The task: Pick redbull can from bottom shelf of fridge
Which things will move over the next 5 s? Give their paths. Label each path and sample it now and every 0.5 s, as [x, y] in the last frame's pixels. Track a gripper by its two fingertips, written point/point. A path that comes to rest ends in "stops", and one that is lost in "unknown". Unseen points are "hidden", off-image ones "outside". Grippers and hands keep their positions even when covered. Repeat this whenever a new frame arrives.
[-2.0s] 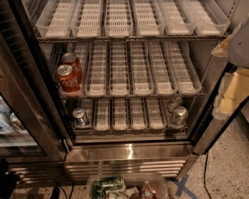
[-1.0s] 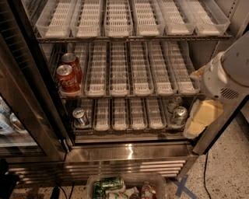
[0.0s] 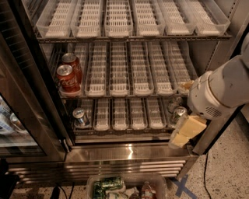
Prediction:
robot gripper: [172, 145]/[179, 85] [153, 152]/[161, 96] [135, 158]/[144, 106] [129, 160]/[139, 109] [123, 162]/[135, 111] [113, 164]/[128, 115] [102, 164]/[122, 119] [95, 164]/[116, 121] [93, 164]/[114, 121] [86, 166]/[110, 126] [79, 163]/[106, 127]

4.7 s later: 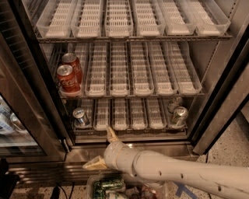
robot gripper: [83, 167]/[109, 127] [77, 162]/[105, 126] [74, 158]/[103, 125] [70, 155]/[100, 123] [70, 146]/[97, 121] [74, 136]/[96, 120] [79, 129]/[93, 122] [77, 128]/[91, 121] [76, 126]/[91, 119] [75, 124]/[91, 118] [75, 122]/[91, 116]

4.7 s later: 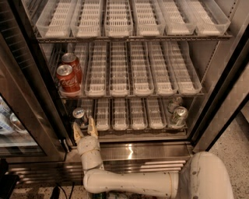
robot gripper: [75, 123]/[91, 117] [75, 122]/[91, 116] [74, 120]/[90, 114] [74, 119]/[90, 113] [74, 119]/[89, 113] [75, 119]/[89, 115] [75, 119]/[88, 115] [75, 119]/[88, 115] [74, 117]/[89, 113] [75, 114]/[89, 109] [75, 119]/[90, 113]

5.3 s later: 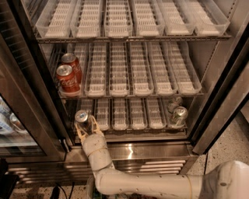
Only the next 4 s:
Red Bull can: [84, 121] [89, 127] [96, 128] [97, 127] [97, 126] [108, 121] [122, 111] [131, 105] [135, 108]
robot gripper: [76, 124]/[92, 116] [80, 131]/[97, 122] [87, 133]/[104, 124] [88, 133]/[104, 122] [89, 133]/[105, 122] [100, 130]/[115, 117] [114, 119]/[129, 107] [123, 112]/[137, 100] [127, 113]/[141, 100]

